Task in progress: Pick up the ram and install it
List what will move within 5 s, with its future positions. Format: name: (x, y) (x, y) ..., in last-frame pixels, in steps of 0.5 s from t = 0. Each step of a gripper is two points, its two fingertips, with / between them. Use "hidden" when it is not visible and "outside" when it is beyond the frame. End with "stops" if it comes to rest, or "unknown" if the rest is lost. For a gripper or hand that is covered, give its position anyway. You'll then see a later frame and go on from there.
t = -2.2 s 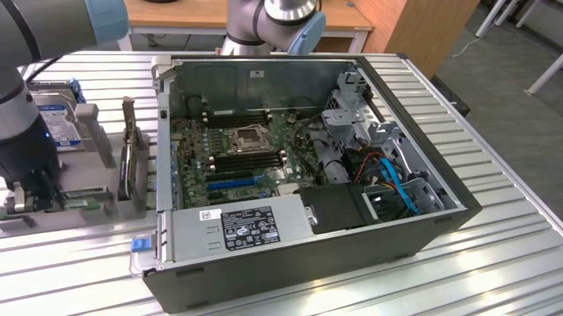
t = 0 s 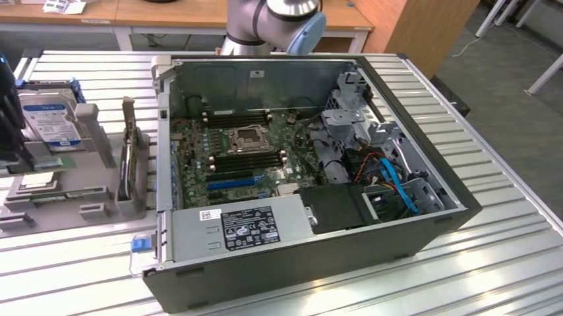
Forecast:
green RAM stick: (23, 167) (17, 154) (10, 141) (4, 128) (13, 122) (32, 121) (49, 120) (68, 118) (85, 117) (103, 115) (122, 113)
black robot gripper: (20, 170)/(23, 165) (15, 157)/(18, 152) (10, 144)/(14, 139) (6, 131)/(9, 126) (16, 124)/(20, 119) (38, 123)/(40, 118) (58, 122)/(60, 117) (79, 120)/(80, 115) (97, 118)/(98, 113) (115, 117)/(116, 111) (133, 115)/(134, 109)

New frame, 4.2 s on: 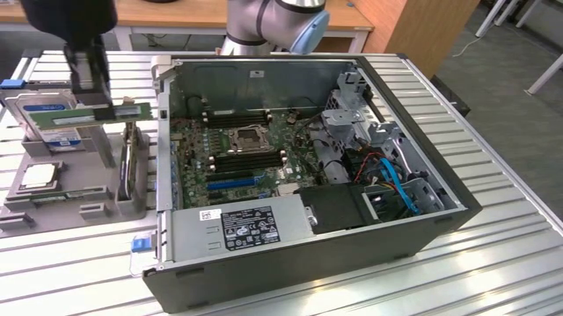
green RAM stick: (91, 116) (111, 114) (130, 112) (149, 110) (168, 108) (185, 107) (201, 106) (215, 105) (229, 104) (236, 104) (244, 103)
black robot gripper: (105, 118)/(106, 112) (123, 116)/(124, 111) (141, 114)/(141, 109) (160, 112)/(160, 107) (179, 110)/(180, 105) (196, 109)/(197, 104) (212, 108)/(213, 102) (227, 107)/(228, 101) (241, 105)/(242, 100) (248, 105)/(249, 99) (256, 104)/(256, 99)

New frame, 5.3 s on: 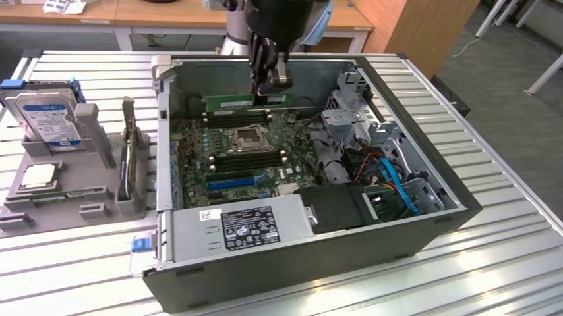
green RAM stick: (248, 103) (248, 102) (251, 101) (257, 100) (257, 100) (257, 101) (256, 103) (256, 107) (255, 111) (255, 115) (254, 117)
black robot gripper: (260, 104)/(260, 98) (260, 103)/(260, 98) (262, 102)/(262, 97) (267, 102)/(267, 97) (267, 102)/(267, 97) (267, 102)/(267, 97) (267, 104)/(267, 99) (267, 109)/(267, 104) (266, 113)/(266, 108) (266, 117)/(266, 112) (263, 118)/(263, 113)

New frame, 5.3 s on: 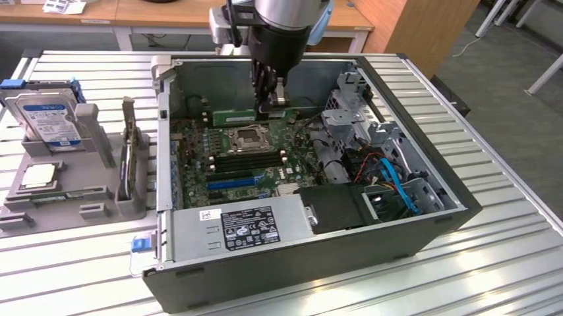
green RAM stick: (252, 117) (251, 118) (249, 120) (248, 124) (248, 128) (247, 132) (247, 135) (247, 138) (247, 141) (246, 145) (246, 147)
black robot gripper: (262, 118)/(262, 113) (260, 120)/(260, 114) (258, 122)/(258, 117) (258, 126)/(258, 120) (257, 130)/(257, 124) (257, 133)/(257, 128) (256, 137)/(256, 132) (256, 141)/(256, 135) (255, 144)/(255, 138) (255, 147)/(255, 141) (254, 148)/(254, 143)

